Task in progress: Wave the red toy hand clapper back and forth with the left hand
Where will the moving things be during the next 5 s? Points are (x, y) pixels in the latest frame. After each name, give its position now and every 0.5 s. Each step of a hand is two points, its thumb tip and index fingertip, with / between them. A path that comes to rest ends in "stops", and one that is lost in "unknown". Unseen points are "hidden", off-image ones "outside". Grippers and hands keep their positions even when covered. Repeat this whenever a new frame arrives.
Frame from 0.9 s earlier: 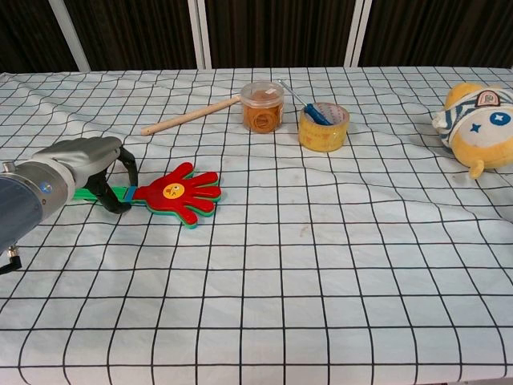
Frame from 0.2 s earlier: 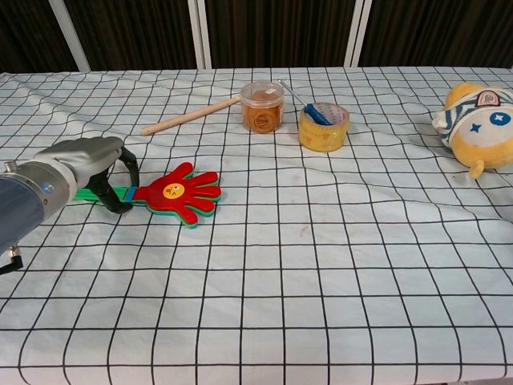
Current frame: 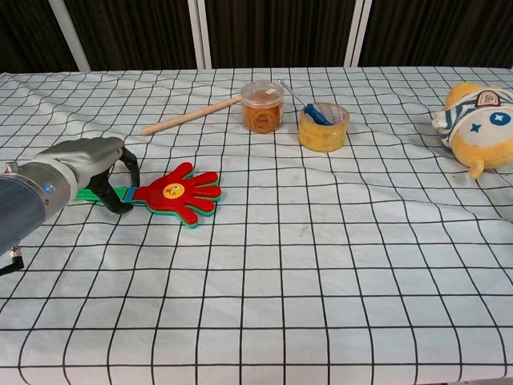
red toy hand clapper: (159, 195) (159, 195) (160, 192) (179, 164) (170, 115) (89, 43) hidden (52, 8) (43, 52) hidden hidden
left robot hand: (129, 208)/(136, 184) (129, 208)/(136, 184) (130, 201)/(138, 180) (148, 175)/(153, 152) (156, 132)/(158, 108) (130, 48)/(128, 31) outside outside outside outside outside

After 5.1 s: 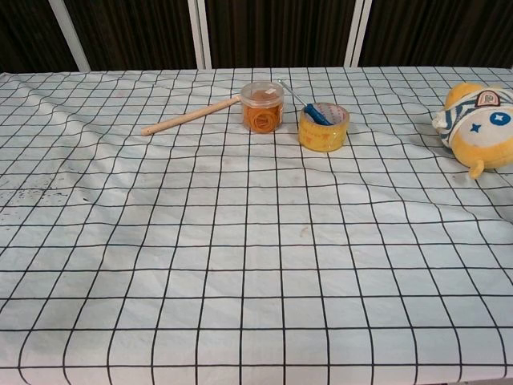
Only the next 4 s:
red toy hand clapper: hidden (30, 93) hidden (42, 6) (25, 121) (54, 47) (119, 66) (172, 157) (160, 185)
left robot hand: outside outside outside outside outside (16, 12)/(12, 0) (72, 81)/(78, 56) (122, 160)/(139, 137) (112, 184)/(129, 164)

